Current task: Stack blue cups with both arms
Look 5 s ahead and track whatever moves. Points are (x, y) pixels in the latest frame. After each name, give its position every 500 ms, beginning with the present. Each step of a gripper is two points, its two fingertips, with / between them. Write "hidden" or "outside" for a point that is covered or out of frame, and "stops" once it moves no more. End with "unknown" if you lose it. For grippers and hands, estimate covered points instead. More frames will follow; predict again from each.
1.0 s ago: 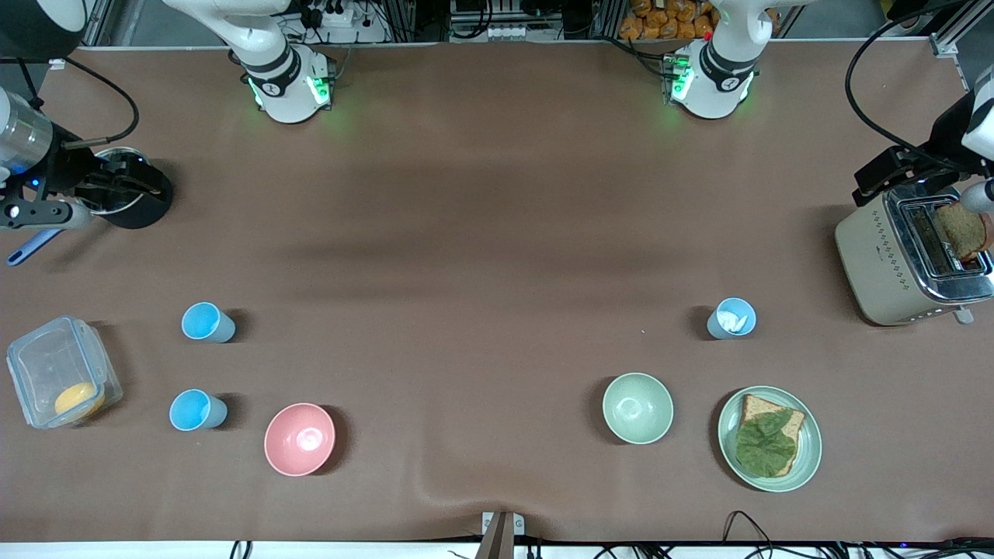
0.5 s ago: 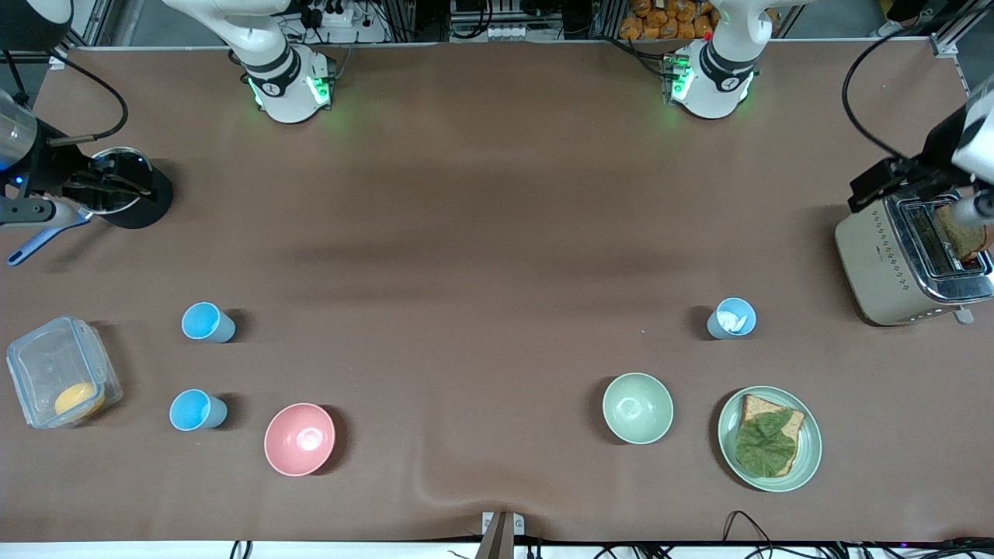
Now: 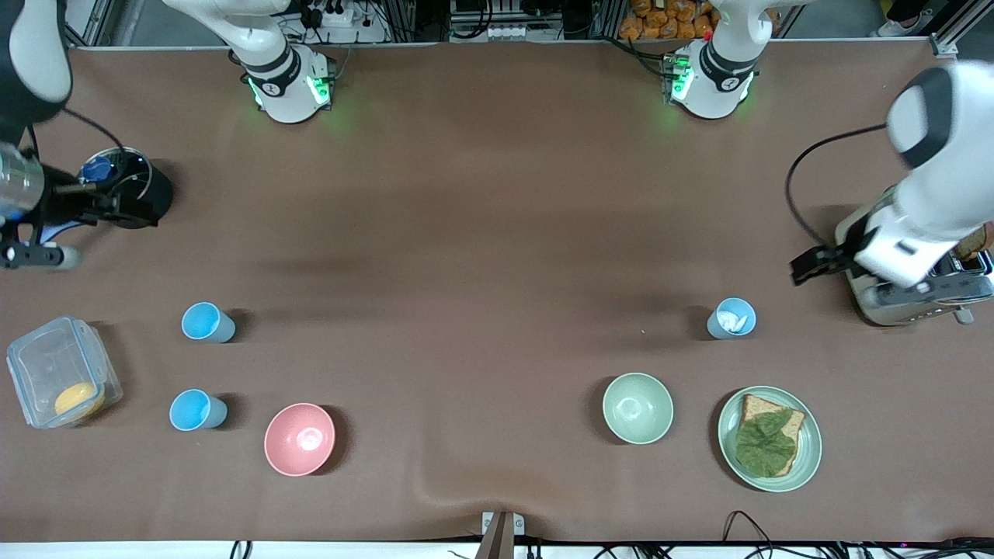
blue cup: (208, 323) (208, 323) (208, 323) (209, 323) (210, 323) (218, 323) (230, 322) (243, 322) (317, 303) (409, 279) (448, 264)
pale blue cup with white inside: (731, 318) (731, 318) (731, 318) (711, 317) (643, 303) (572, 284) (526, 273) (481, 262) (471, 259) stops
robot's left gripper: (799, 280)/(852, 272) (747, 316)/(790, 310) (729, 316)/(767, 311) (731, 317)/(745, 315) (661, 305)/(662, 305) (543, 260)/(544, 260) (497, 254)/(497, 253) (483, 253)/(487, 250) (487, 264)/(515, 243) (600, 271)/(640, 241) (725, 259)/(779, 240)
robot's right gripper: (99, 219)/(155, 220) (117, 270)/(165, 276) (151, 308)/(194, 313) (153, 322)/(192, 330) (180, 316)/(216, 325) (192, 319)/(213, 323) (204, 321)/(206, 321) (231, 319)/(232, 320) (285, 308)/(287, 309) (398, 280)/(400, 281) (447, 246)/(449, 247)

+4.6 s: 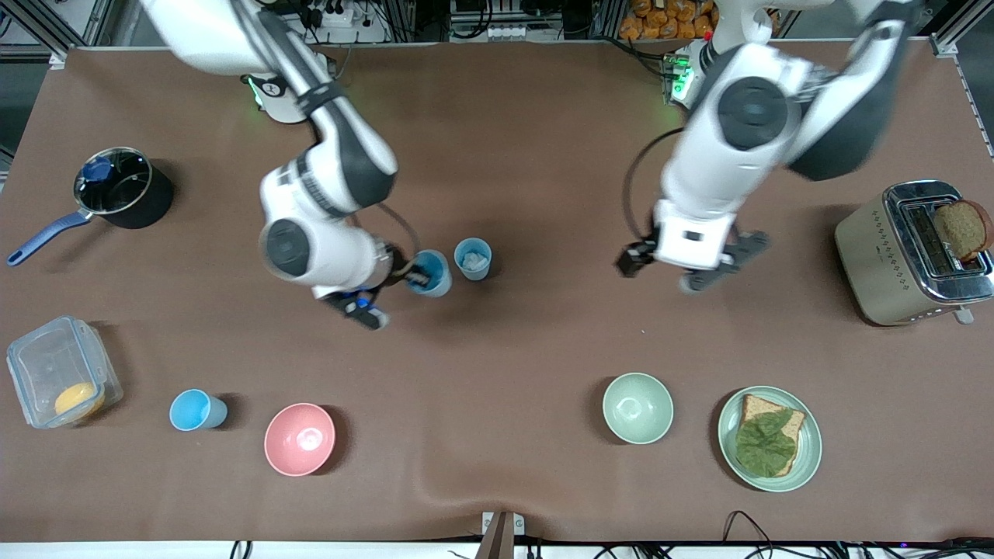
blue cup: (430, 273) (453, 261) (472, 250) stops
robot's left gripper: (631, 272)/(675, 245) (748, 252)/(804, 235) (797, 239)/(859, 228) (833, 233)/(898, 225) (836, 228)/(900, 220) (836, 227)/(901, 219) (835, 225)/(899, 218) (835, 224)/(899, 216) (835, 224)/(899, 216) (835, 224)/(899, 216) (842, 219)/(907, 211)
robot's right gripper: (420, 269)/(422, 270) (446, 246)/(448, 248) (461, 242)/(462, 244) (460, 243)/(462, 244) (449, 240)/(470, 256) (369, 243)/(408, 271) (216, 273)/(263, 282) (114, 225)/(173, 218) (92, 220)/(152, 215) (98, 218)/(158, 216) (101, 202)/(159, 201)

